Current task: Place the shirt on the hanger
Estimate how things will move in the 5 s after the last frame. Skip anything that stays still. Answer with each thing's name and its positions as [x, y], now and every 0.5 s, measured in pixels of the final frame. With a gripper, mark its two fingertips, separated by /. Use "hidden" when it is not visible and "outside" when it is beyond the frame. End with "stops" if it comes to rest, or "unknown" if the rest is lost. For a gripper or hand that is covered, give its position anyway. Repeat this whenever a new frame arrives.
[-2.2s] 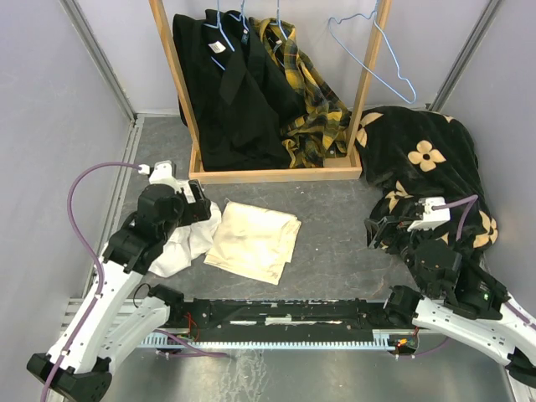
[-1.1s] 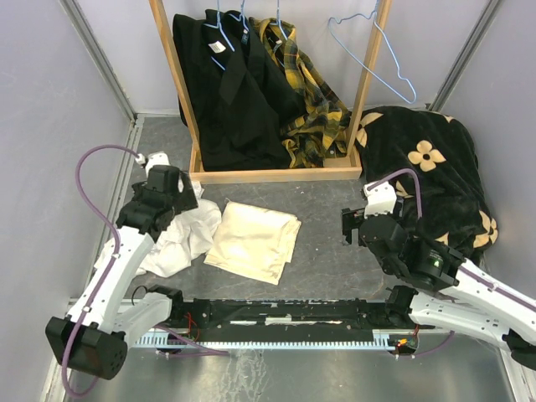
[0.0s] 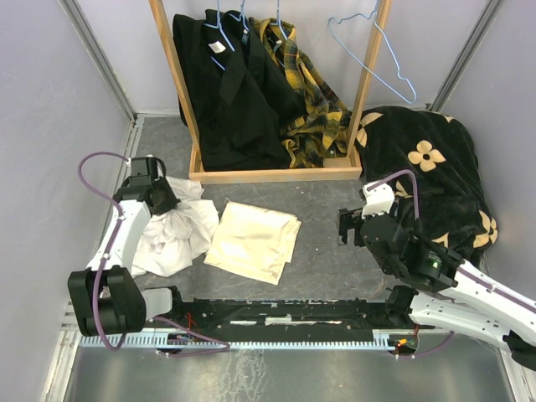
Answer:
white collared shirt: [171, 229] [178, 202] [184, 174] [211, 159] [265, 168] [278, 202] [272, 234] [272, 234] [272, 234] [272, 233] [277, 231]
robot's left gripper: [174, 206]/[174, 206] [166, 168]/[166, 168] [185, 139]/[185, 139] [179, 107]/[179, 107] [283, 130]/[283, 130] [244, 188]/[257, 191] [202, 195]/[228, 194] [208, 205]/[233, 205] [209, 212]/[232, 212] stops
robot's right gripper: [338, 221]/[369, 213] [337, 218]/[369, 211] [330, 219]/[361, 213] [341, 220]/[372, 216] [348, 225]/[379, 222] [363, 226]/[395, 224] [345, 229]/[376, 222] [307, 249]/[333, 233] [291, 247]/[312, 236] [288, 243]/[288, 243] [310, 217]/[310, 217]

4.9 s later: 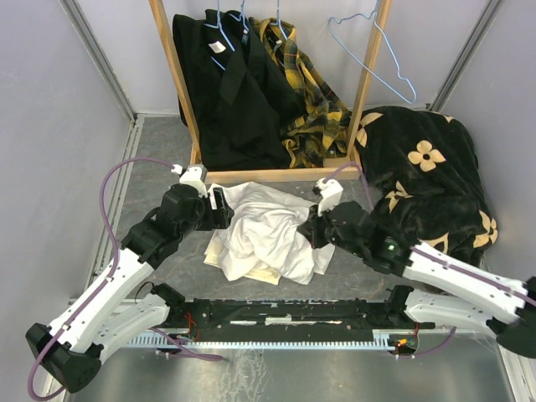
white collared shirt: [272, 233] [288, 226] [311, 229] [317, 235] [321, 241] [325, 246] [325, 246] [325, 246] [299, 229] [287, 228] [290, 240]
robot's left gripper: [209, 212]/[232, 212] [208, 211]/[231, 210] [207, 210]/[231, 210] [210, 209]/[233, 209] [226, 210]/[248, 211] [251, 214]/[271, 216] [260, 218]/[274, 220] [265, 213]/[265, 213] [247, 156]/[247, 156] [227, 179]/[237, 182] [188, 197]/[213, 195]
robot's right gripper: [299, 227]/[299, 227] [336, 200]/[336, 200] [364, 177]/[364, 177] [352, 185]/[352, 185] [386, 209]/[415, 206] [337, 227]/[361, 215] [332, 230]/[355, 218] [331, 231]/[354, 219] [338, 228]/[362, 217] [341, 228]/[366, 219] [318, 234]/[341, 221]

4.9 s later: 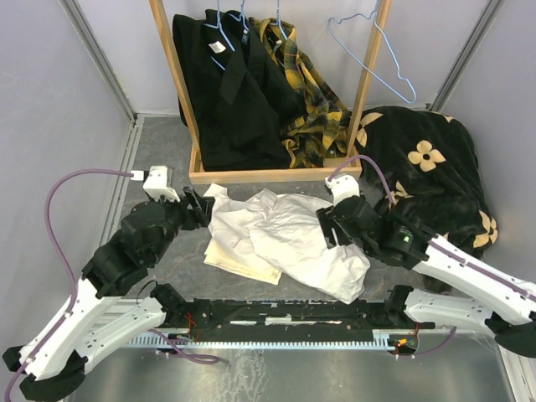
white collared shirt: [290, 240] [290, 240] [290, 240] [290, 240] [293, 237] [302, 228] [297, 247] stops
robot's left gripper: [191, 198]/[214, 198] [188, 206]/[215, 200] [192, 218]/[216, 211] [186, 218]/[210, 211] [186, 218]/[210, 211] [192, 215]/[215, 209] [192, 214]/[216, 208] [203, 219]/[225, 214] [206, 224]/[228, 219] stops
robot's right gripper: [325, 230]/[349, 219] [282, 232]/[304, 217] [255, 220]/[274, 204] [238, 219]/[251, 204] [276, 197]/[276, 197] [321, 156]/[321, 156] [256, 270]/[265, 253] [278, 235]/[297, 216] [276, 227]/[293, 211] [273, 225]/[286, 212] [278, 207]/[278, 207]

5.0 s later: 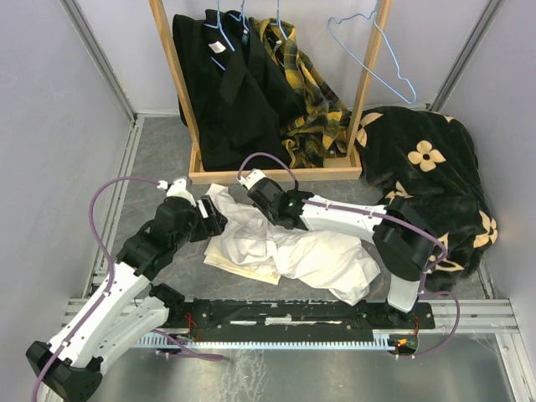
white collared shirt: [296, 248] [297, 236] [301, 220] [303, 213] [303, 212] [303, 215] [301, 220] [293, 232] [290, 240] stops
robot's left gripper: [203, 224]/[225, 219] [192, 194]/[215, 193] [216, 170]/[239, 176] [220, 153]/[241, 154] [239, 168]/[254, 165] [258, 195]/[271, 190] [265, 191]/[265, 191] [245, 175]/[245, 175] [237, 190]/[237, 190] stops
robot's right gripper: [278, 208]/[278, 208] [289, 177]/[289, 177] [298, 162]/[298, 162] [308, 137]/[308, 137] [303, 143]/[303, 143] [301, 149]/[301, 149] [309, 156]/[309, 156] [311, 221]/[324, 206] [331, 225]/[352, 216] [295, 218]/[314, 213] [288, 212]/[303, 209]

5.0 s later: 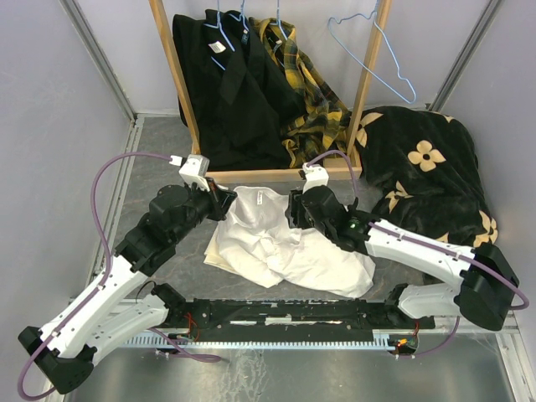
white collared shirt: [290, 241] [289, 242] [291, 242] [293, 241] [294, 240] [294, 240] [293, 239] [288, 228] [282, 213] [278, 177] [263, 160]
robot's left gripper: [235, 193]/[235, 193] [227, 194]/[228, 194] [226, 206]/[238, 207] [231, 211]/[245, 212] [229, 212]/[243, 214] [241, 211]/[242, 211] [238, 203]/[238, 203] [234, 199]/[234, 199] [218, 159]/[218, 159] [215, 121]/[215, 121] [198, 104]/[198, 104]
robot's right gripper: [288, 212]/[302, 209] [291, 209]/[291, 209] [293, 189]/[293, 189] [293, 191]/[293, 191] [292, 189]/[292, 189] [293, 189]/[293, 189] [288, 189]/[288, 189] [287, 186]/[287, 186] [299, 150]/[299, 150] [307, 102]/[307, 102] [300, 73]/[300, 73]

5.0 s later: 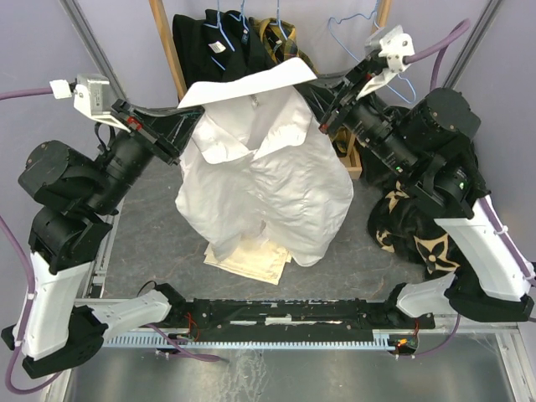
white collared shirt: [263, 161] [265, 147] [285, 151] [284, 201] [281, 236] stops
robot's left gripper: [198, 104]/[198, 104] [195, 65]/[195, 65] [219, 51]/[219, 51] [231, 148]/[231, 148] [247, 227]/[247, 227] [247, 229]/[255, 230] [223, 210]/[248, 213] [206, 214]/[236, 216] [189, 203]/[220, 203] [178, 198]/[211, 195] [178, 205]/[210, 203]
robot's right gripper: [300, 73]/[300, 73] [311, 39]/[311, 39] [338, 32]/[338, 32] [320, 139]/[320, 139] [316, 223]/[316, 223] [312, 233]/[321, 230] [316, 226]/[340, 218] [324, 227]/[354, 217] [335, 204]/[367, 193] [342, 149]/[378, 136] [368, 102]/[401, 99]

